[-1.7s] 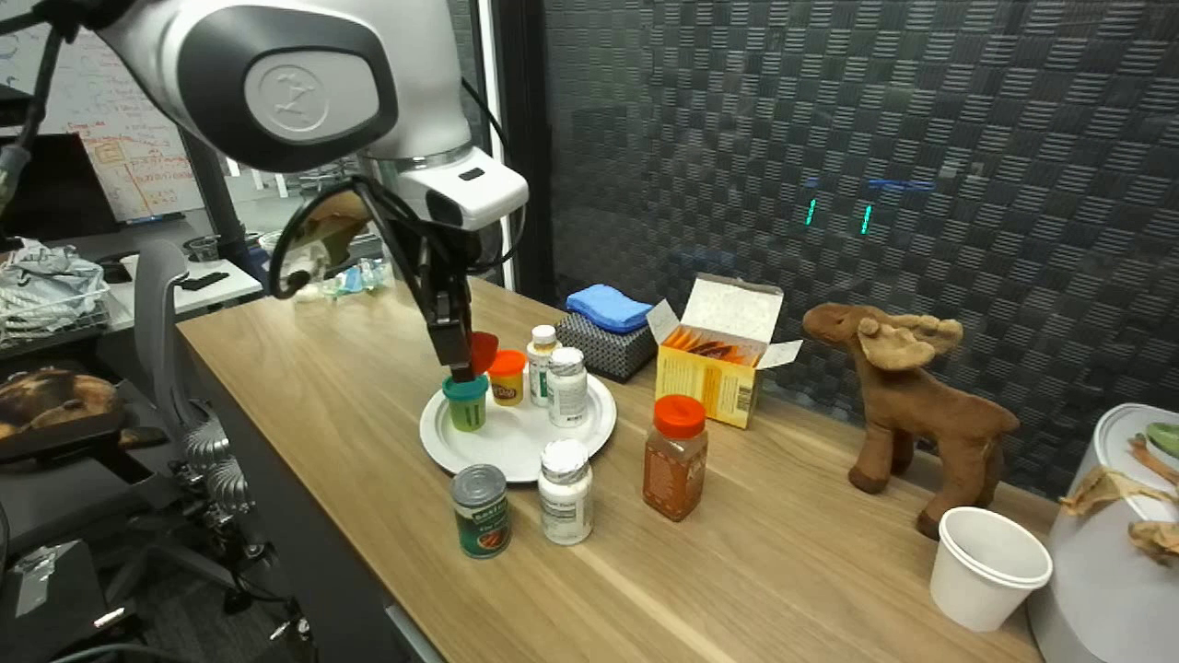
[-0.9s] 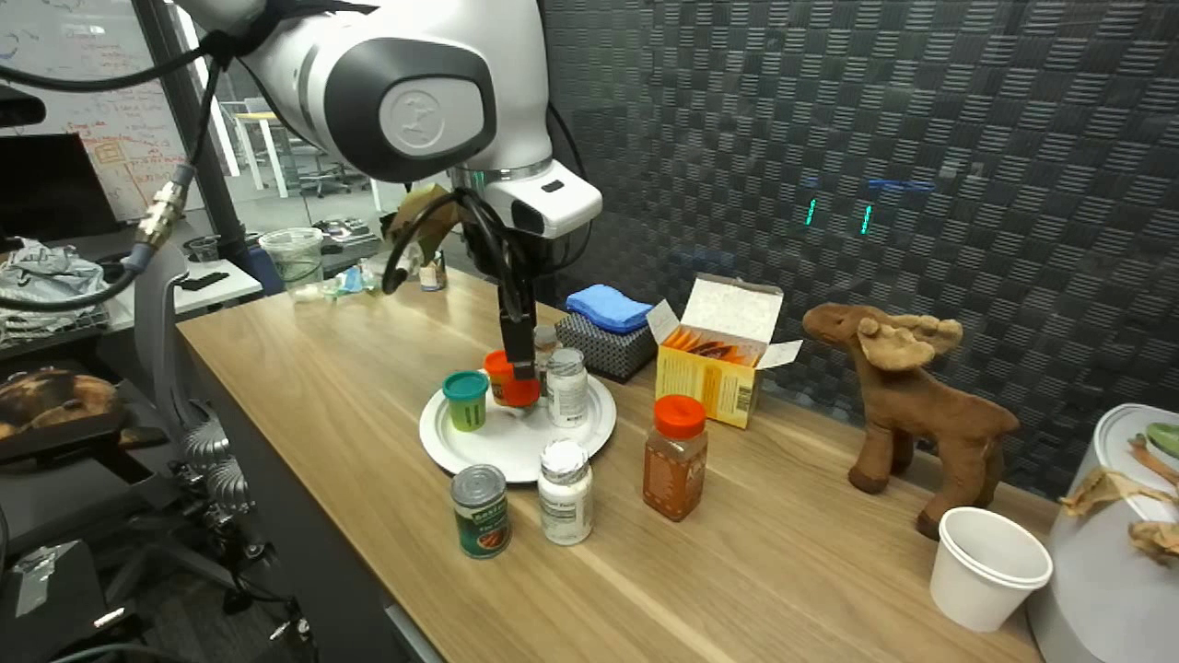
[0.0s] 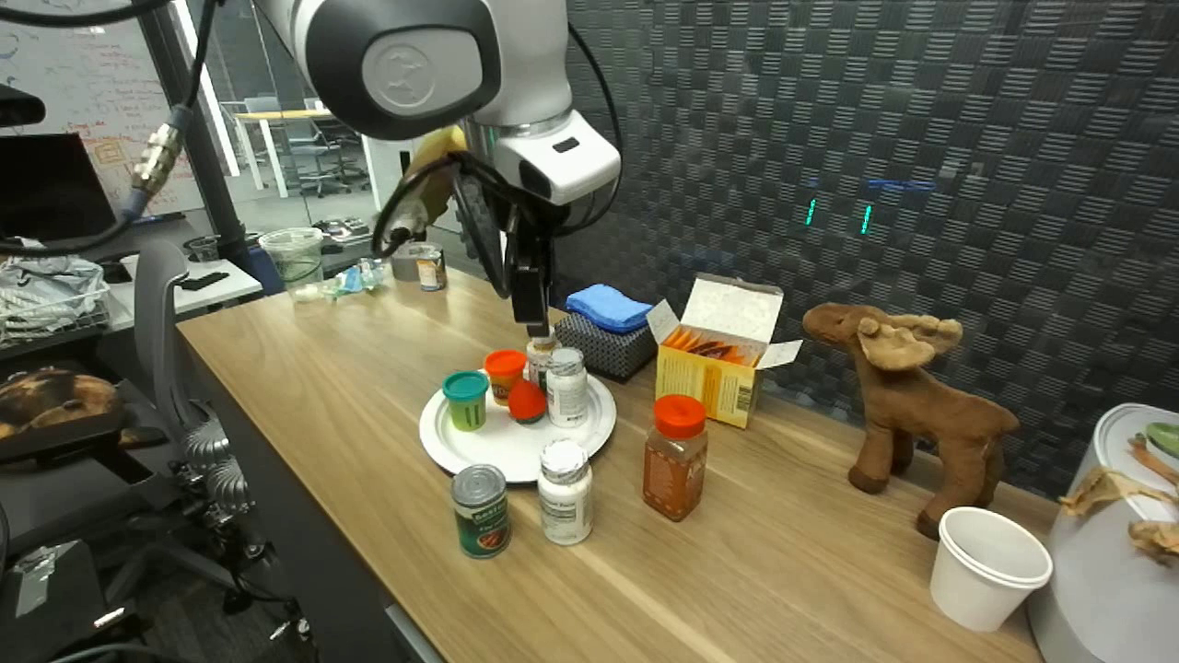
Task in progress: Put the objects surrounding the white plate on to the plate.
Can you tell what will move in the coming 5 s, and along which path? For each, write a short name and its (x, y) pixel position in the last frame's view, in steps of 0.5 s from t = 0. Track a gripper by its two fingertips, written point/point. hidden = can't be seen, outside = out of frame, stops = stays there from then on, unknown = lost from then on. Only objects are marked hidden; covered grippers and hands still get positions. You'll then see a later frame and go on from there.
spice jar with red lid: (674, 457) (674, 457) (674, 457) (674, 457) (674, 457) (674, 457) (674, 457) (687, 448) (668, 407) (598, 386) (546, 396)
gripper: (539, 336)/(546, 282) (569, 298)/(582, 239) (583, 312)/(598, 253) (636, 363)/(657, 305) (643, 393)/(674, 335) (662, 417)/(695, 358) (662, 432)/(693, 383) (674, 432)/(692, 402) (675, 378)/(691, 348) (576, 368)/(589, 339) (528, 376)/(538, 345)

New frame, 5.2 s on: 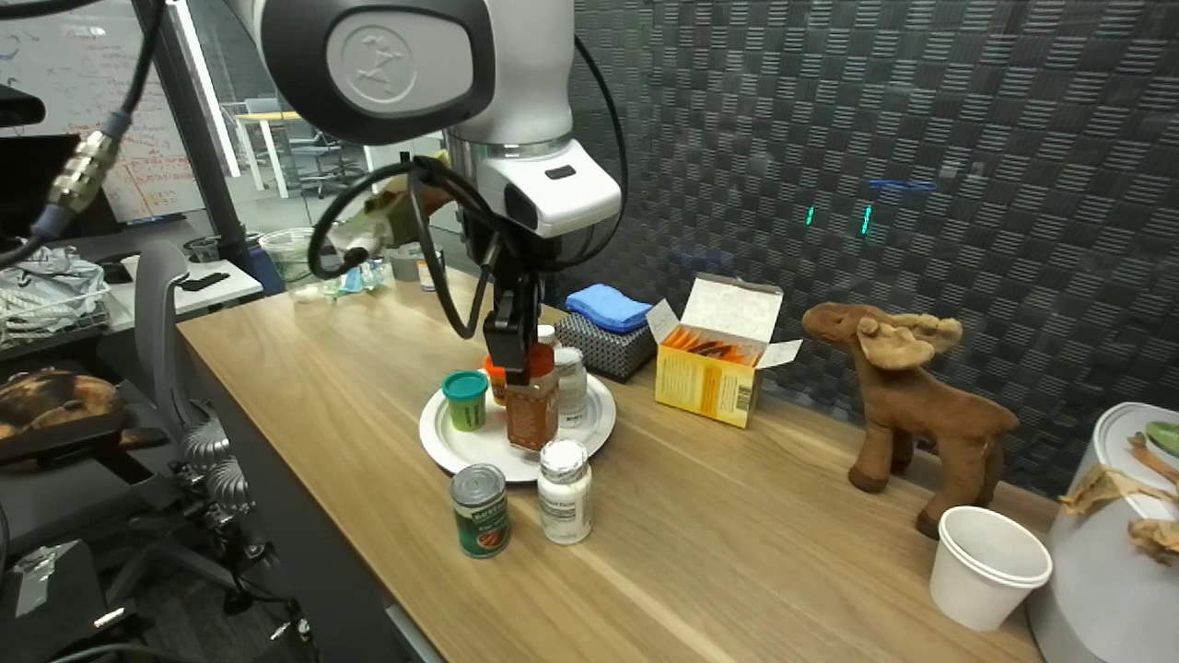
large white pill bottle: (566, 492) (566, 492) (566, 492) (566, 492) (566, 492) (566, 492) (566, 492) (566, 492) (577, 475) (589, 456) (542, 424)
gripper: (519, 383)/(527, 352) (528, 383)/(533, 350) (526, 390)/(530, 357) (560, 364)/(568, 301) (620, 399)/(638, 323) (579, 463)/(609, 385) (557, 484)/(591, 410) (555, 492)/(589, 422) (559, 482)/(576, 447) (577, 458)/(594, 422) (531, 420)/(545, 388)

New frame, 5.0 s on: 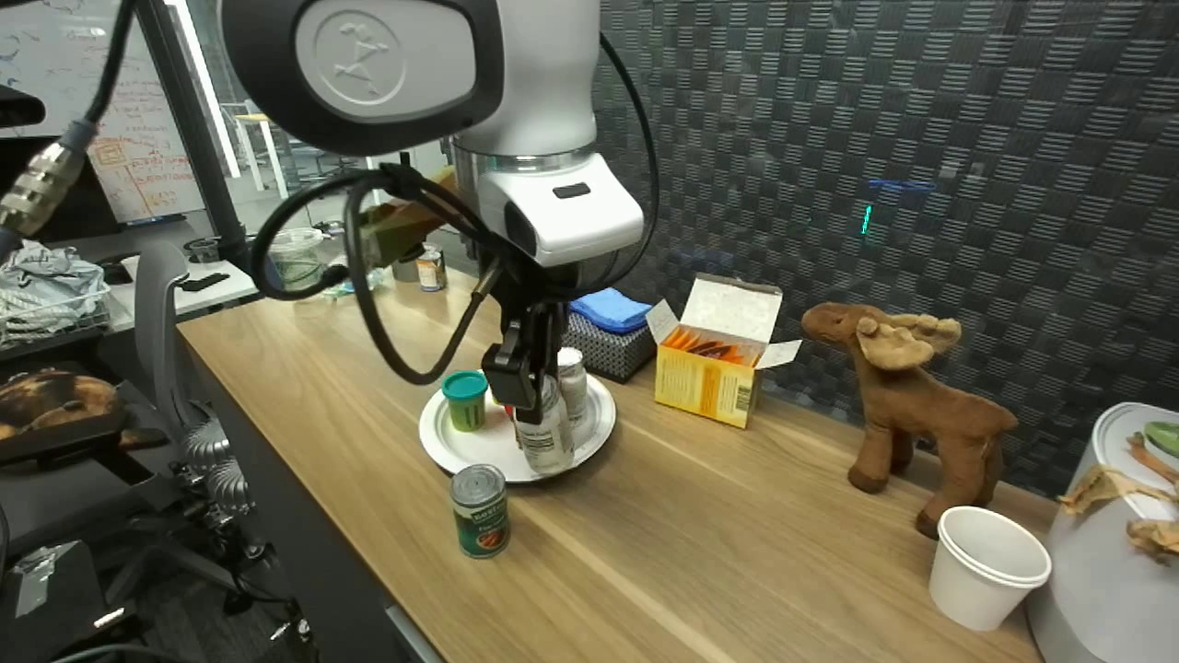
large white pill bottle: (542, 424) (492, 422) (477, 419) (475, 412) (481, 402) (490, 396) (494, 398) (496, 398) (496, 398) hidden hidden
green tub with teal lid: (466, 400) (466, 400) hidden hidden (483, 389) (486, 385) (486, 385) (486, 385) (486, 385) hidden hidden
gripper: (531, 420)/(545, 388) (481, 417)/(495, 388) (466, 421)/(476, 392) (464, 407)/(470, 380) (477, 396)/(478, 373) (490, 389)/(489, 366) (501, 392)/(499, 347) (559, 430)/(546, 370) (537, 522)/(516, 431) (512, 526)/(474, 443) (481, 517)/(439, 447)

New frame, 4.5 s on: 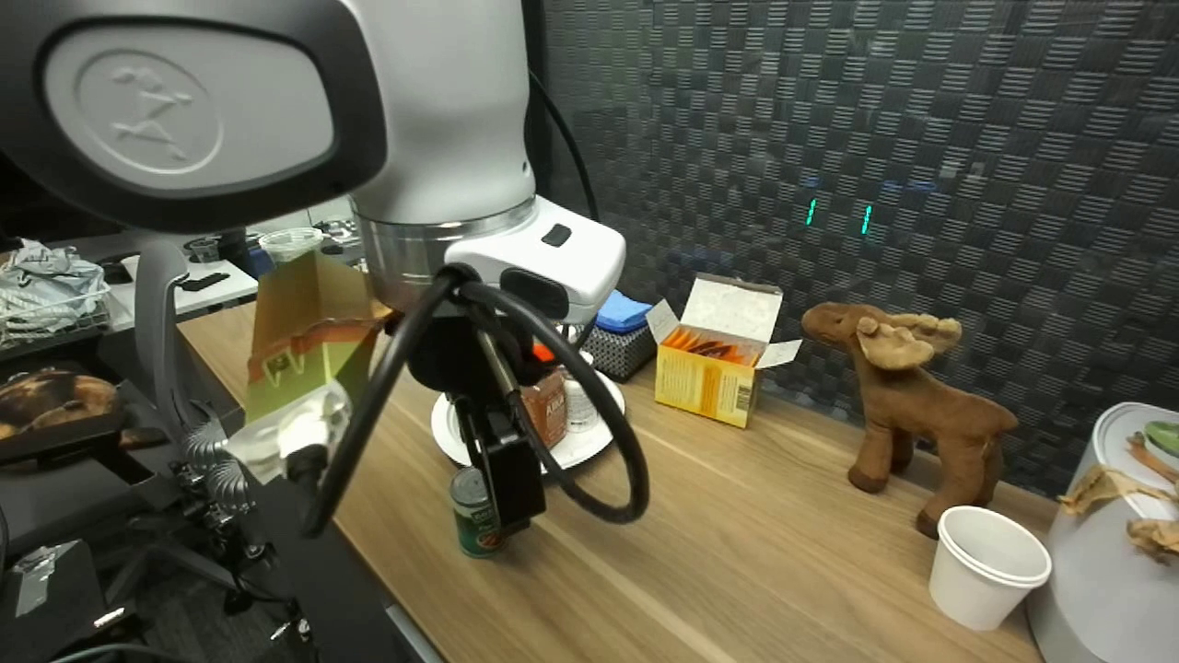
green tin can: (481, 510) (481, 510) (481, 510) (492, 499) (510, 481) (484, 442) (468, 416) (482, 412) (494, 410) (498, 417) (498, 420)
gripper: (513, 527)/(476, 443) (482, 516)/(441, 446) (476, 527)/(435, 460) (495, 506)/(472, 473) (516, 481)/(493, 454) (491, 440)/(468, 420) (473, 414)/(453, 393) (487, 410)/(467, 390) (503, 413)/(483, 392) (508, 427)/(487, 404) (514, 419)/(475, 373)

